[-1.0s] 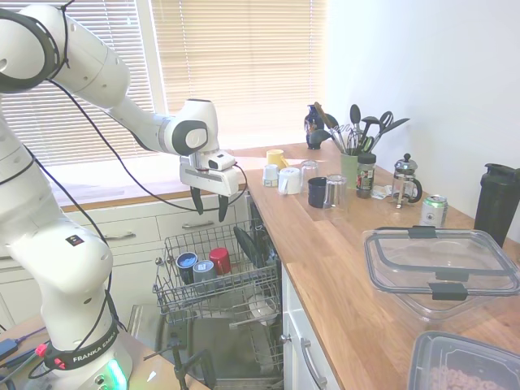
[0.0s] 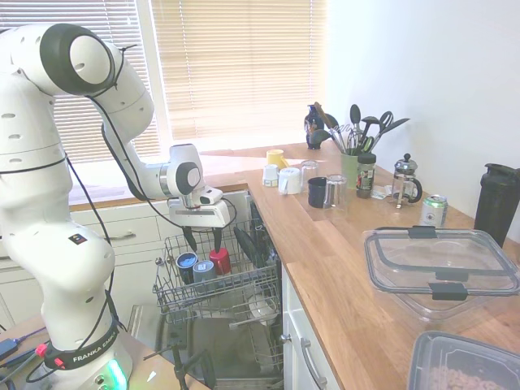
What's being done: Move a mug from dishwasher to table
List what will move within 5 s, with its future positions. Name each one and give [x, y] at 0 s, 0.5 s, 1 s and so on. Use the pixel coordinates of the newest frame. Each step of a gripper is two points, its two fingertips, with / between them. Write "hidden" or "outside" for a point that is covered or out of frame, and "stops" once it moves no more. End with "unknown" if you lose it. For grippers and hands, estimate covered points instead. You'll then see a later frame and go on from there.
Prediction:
gripper: [218, 250]/[197, 249] [216, 258]/[195, 259] [215, 270]/[193, 274] [216, 274]/[194, 277] [218, 277]/[196, 281] [221, 280]/[199, 284] [219, 278]/[197, 283] [220, 279]/[198, 284] [218, 283]/[202, 287] [215, 284]/[208, 286] [211, 285]/[209, 285]

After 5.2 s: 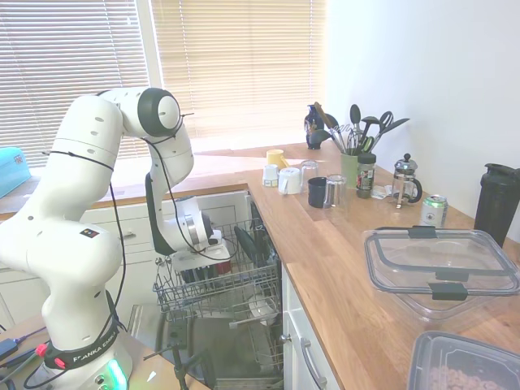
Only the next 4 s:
grey mug: [206, 276] [206, 265] [209, 252] [220, 229] [231, 209] [244, 201] [258, 200] [272, 201] [279, 197]
gripper: [211, 284]/[209, 284] [210, 274]/[209, 275] [209, 259]/[207, 259] [218, 235]/[216, 235] [229, 217]/[227, 217] [240, 210]/[238, 209] [253, 210]/[252, 210] [266, 209]/[265, 209] [277, 207]/[275, 206]

